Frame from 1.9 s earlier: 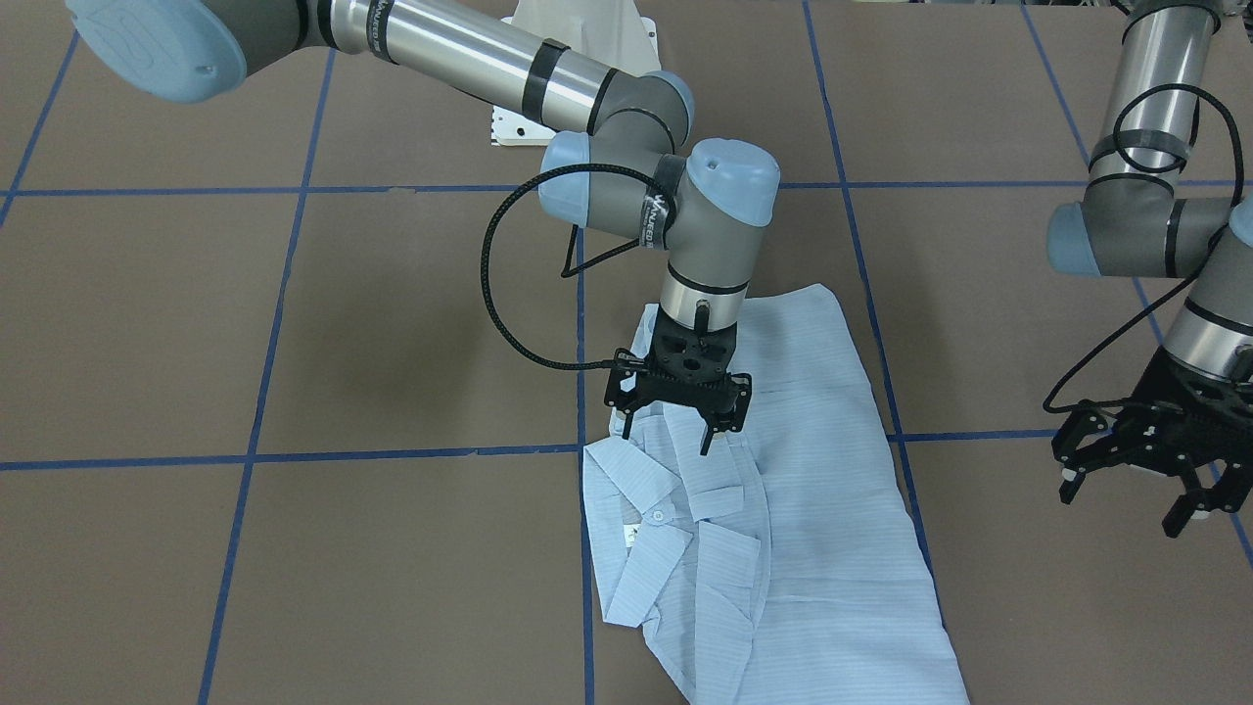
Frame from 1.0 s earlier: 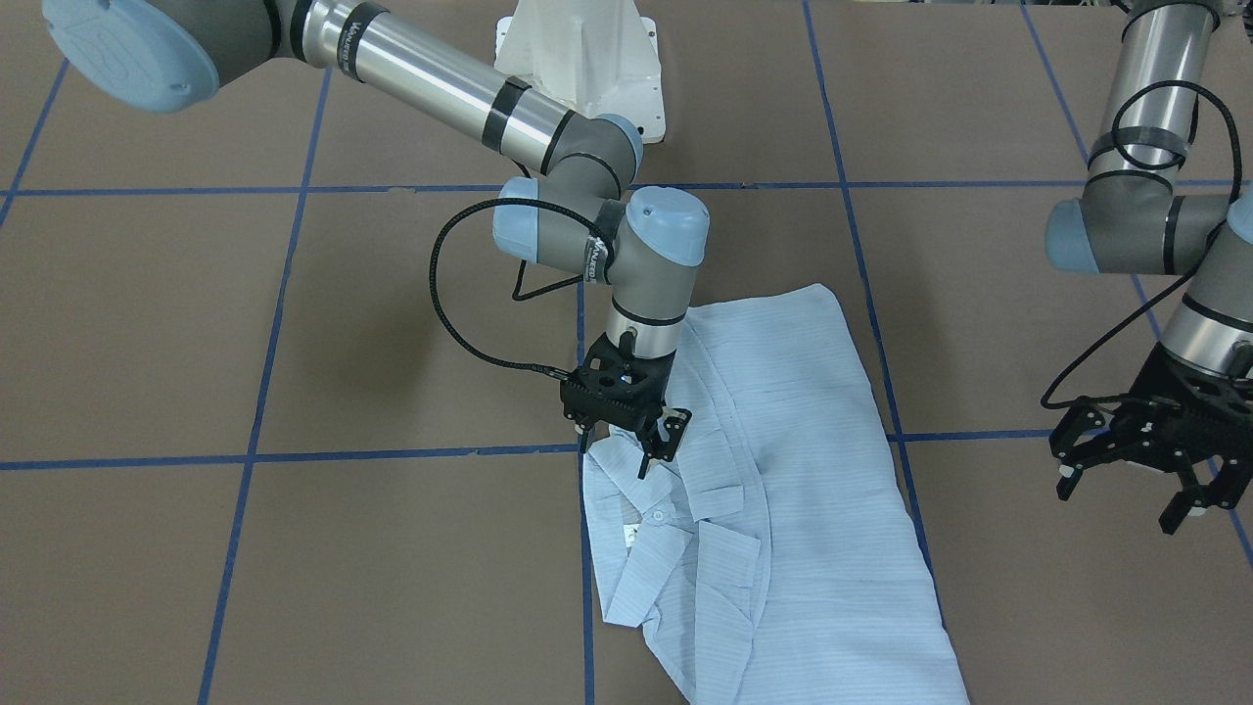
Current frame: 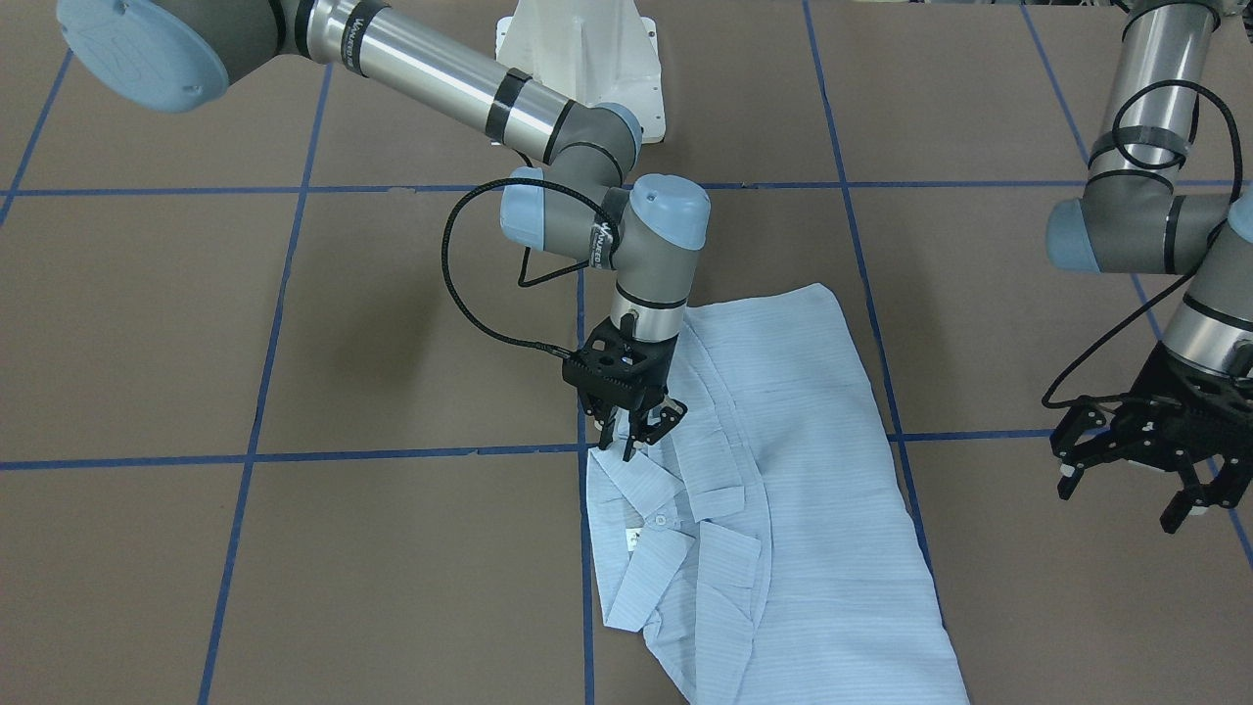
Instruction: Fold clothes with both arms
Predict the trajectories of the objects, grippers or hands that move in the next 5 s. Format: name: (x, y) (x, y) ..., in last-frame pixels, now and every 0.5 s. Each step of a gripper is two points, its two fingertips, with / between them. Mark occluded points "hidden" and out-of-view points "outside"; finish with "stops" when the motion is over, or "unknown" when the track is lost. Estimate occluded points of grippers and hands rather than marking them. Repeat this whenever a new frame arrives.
light blue shirt: (777, 521) (713, 503) (649, 484) (598, 470) (592, 470) stops
robot's right gripper: (627, 457)/(604, 446) (598, 440)/(598, 439) (490, 394)/(490, 394) (429, 365)/(428, 365) (506, 376)/(462, 367) (596, 420)/(523, 404) (601, 439)/(532, 426) (586, 445)/(519, 432) (562, 440)/(497, 430) (494, 436)/(427, 428) (375, 431)/(298, 429)

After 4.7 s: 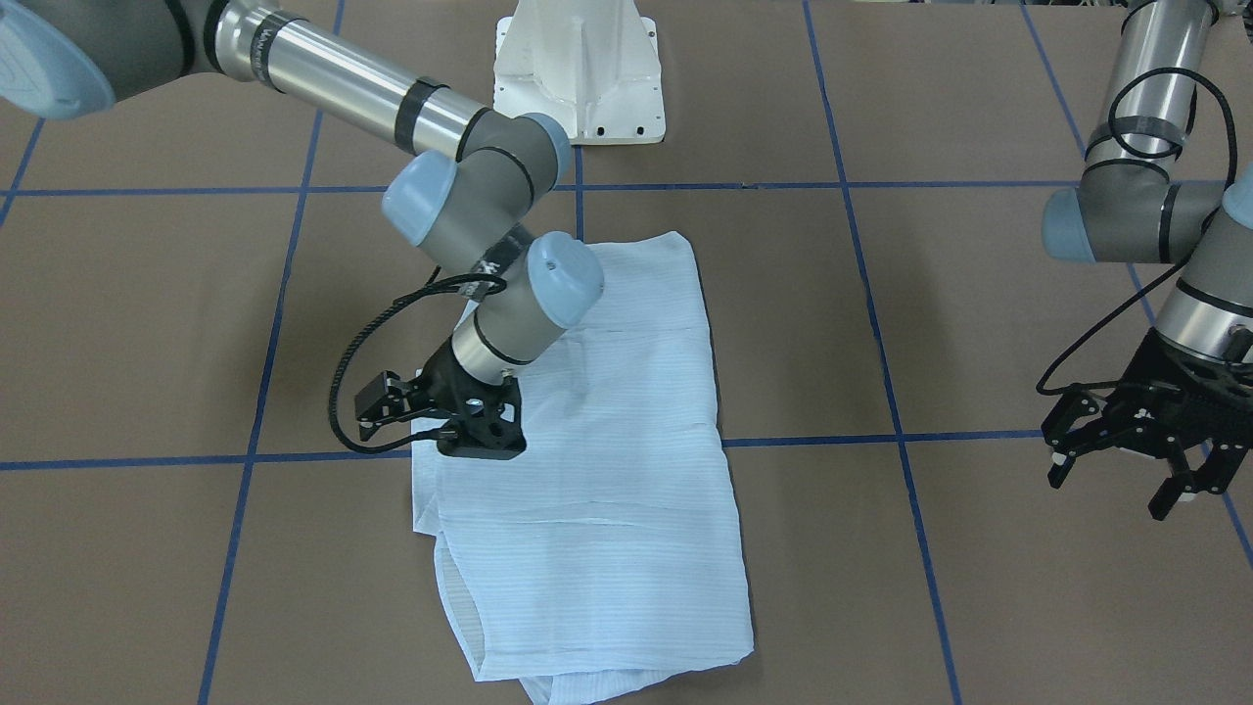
robot's left gripper: (1150, 514)/(1056, 484) (1134, 506)/(1042, 475) (986, 408)/(913, 379) (831, 296)/(769, 277) (736, 252)/(680, 248) (715, 258)/(668, 259) (700, 253)/(660, 253) (693, 253)/(660, 253) (690, 256)/(663, 256) (673, 255)/(672, 255) (670, 253)/(670, 253)
robot's right gripper: (438, 439)/(367, 433) (381, 413)/(297, 414) (423, 347)/(337, 354) (422, 310)/(349, 320) (424, 306)/(354, 316) (428, 304)/(357, 315) (427, 304)/(357, 315) (427, 305)/(356, 315) (427, 305)/(357, 315) (446, 299)/(379, 304) (522, 260)/(474, 245)

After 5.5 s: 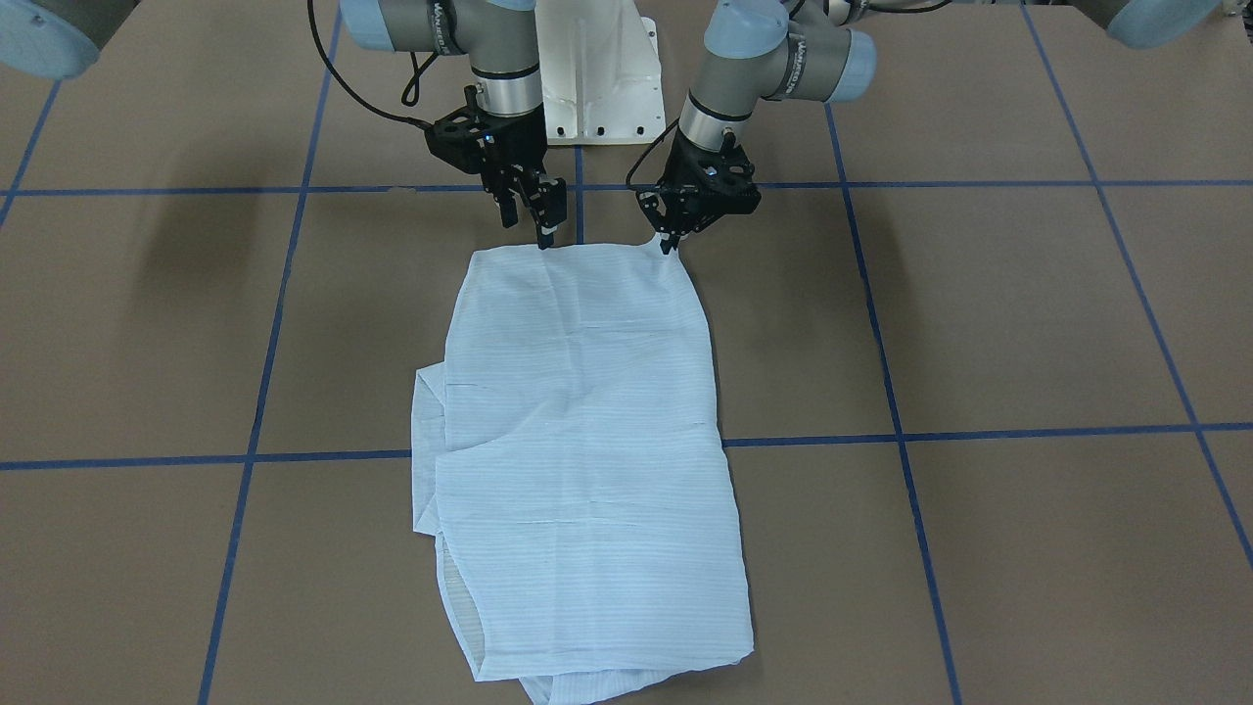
light blue shirt: (585, 472) (585, 472) (585, 472) (585, 472) (585, 472) (578, 417) (569, 353) (565, 322) (567, 352) (569, 382) (570, 388)
robot's left gripper: (667, 252)/(667, 252) (666, 252)/(665, 252) (665, 250)/(664, 250) (665, 250)/(665, 250) (665, 251)/(664, 251) (650, 236)/(650, 236) (634, 159)/(634, 159) (647, 105)/(647, 105) (678, 191)/(678, 191) (697, 327)/(697, 327) (695, 429)/(694, 429)
robot's right gripper: (545, 247)/(511, 227) (558, 261)/(526, 240) (555, 267)/(524, 246) (551, 271)/(521, 250) (538, 269)/(534, 266) (539, 260)/(539, 259) (520, 173)/(520, 173) (511, 110)/(510, 109) (532, 189)/(531, 189) (534, 311)/(532, 311) (543, 399)/(542, 399)

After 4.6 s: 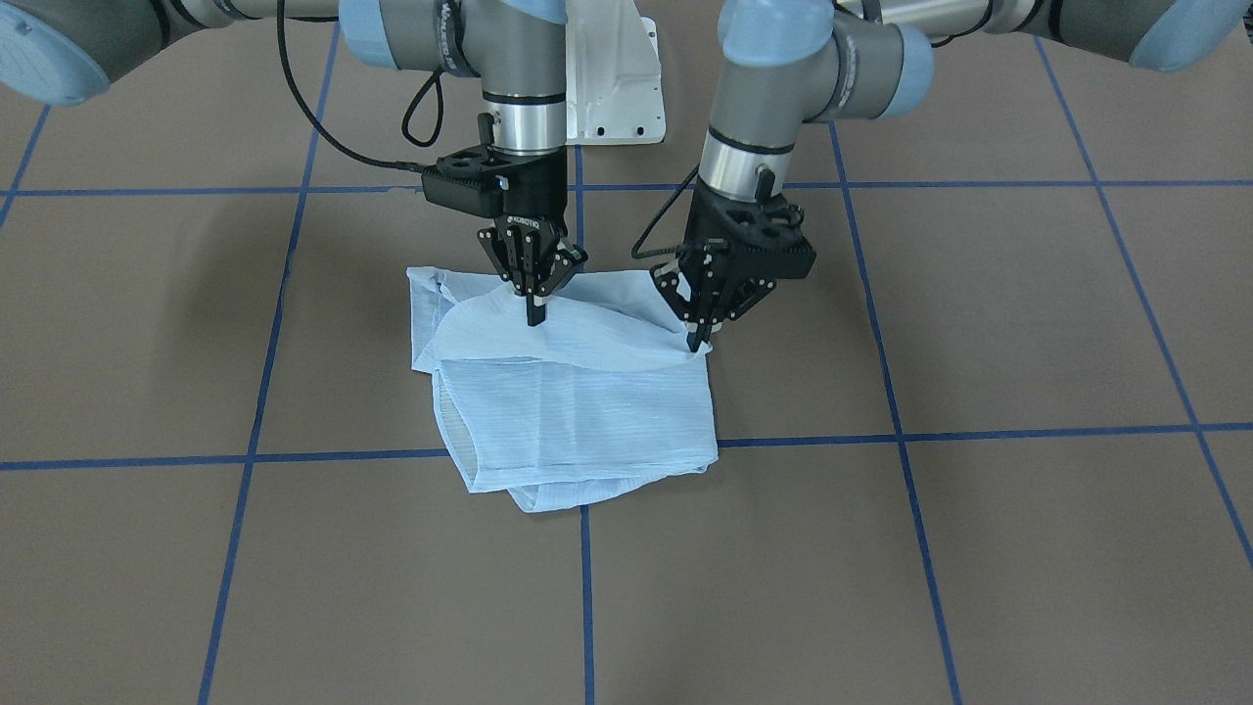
robot's left gripper: (696, 348)/(696, 348) (698, 436)/(698, 436) (732, 447)/(687, 446) (807, 433)/(732, 417) (828, 430)/(752, 413) (832, 432)/(756, 414) (832, 429)/(754, 411) (842, 396)/(763, 378) (942, 261)/(855, 241) (1139, 226)/(1039, 203) outside/(1240, 165)
robot's right gripper: (534, 326)/(533, 325) (544, 408)/(541, 407) (575, 440)/(529, 426) (588, 431)/(518, 411) (595, 402)/(528, 385) (575, 417)/(508, 401) (546, 505)/(473, 485) (543, 528)/(463, 512) (418, 454)/(324, 447) (154, 356)/(41, 364) outside

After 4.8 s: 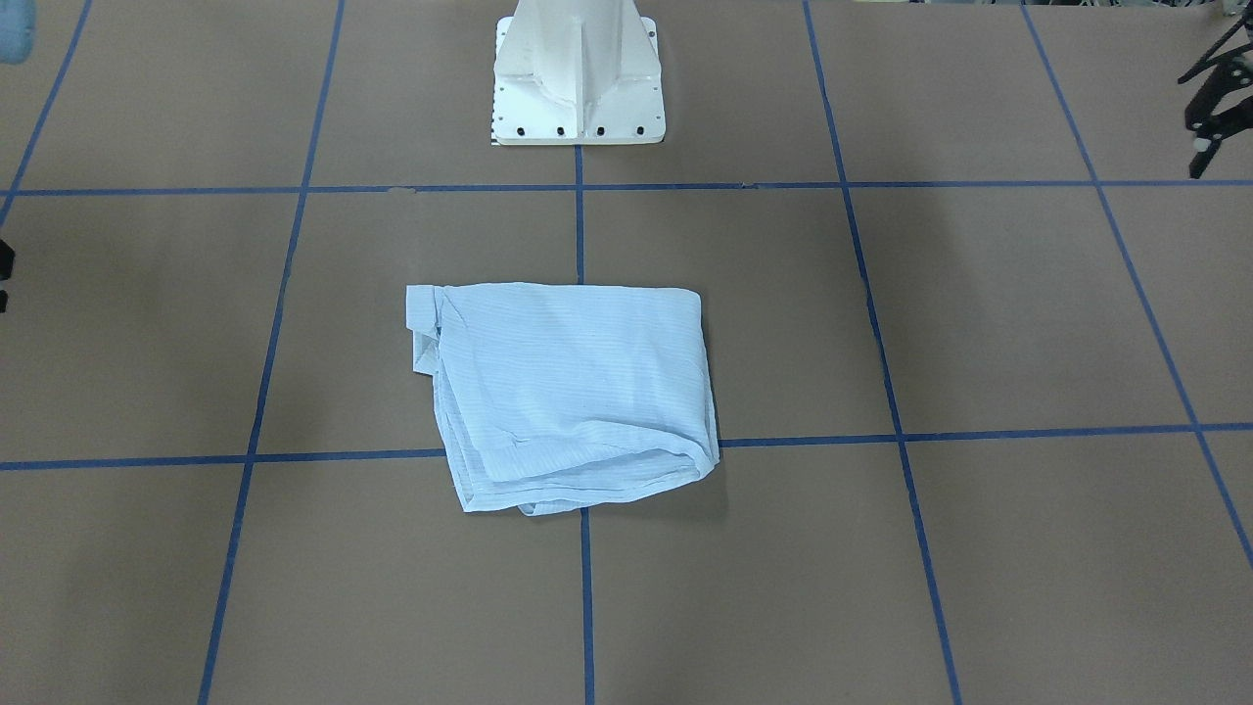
robot's left gripper: outside/(1192, 177) outside outside outside outside outside stops
robot's right gripper: (8, 308)/outside outside outside outside outside outside outside outside outside outside outside

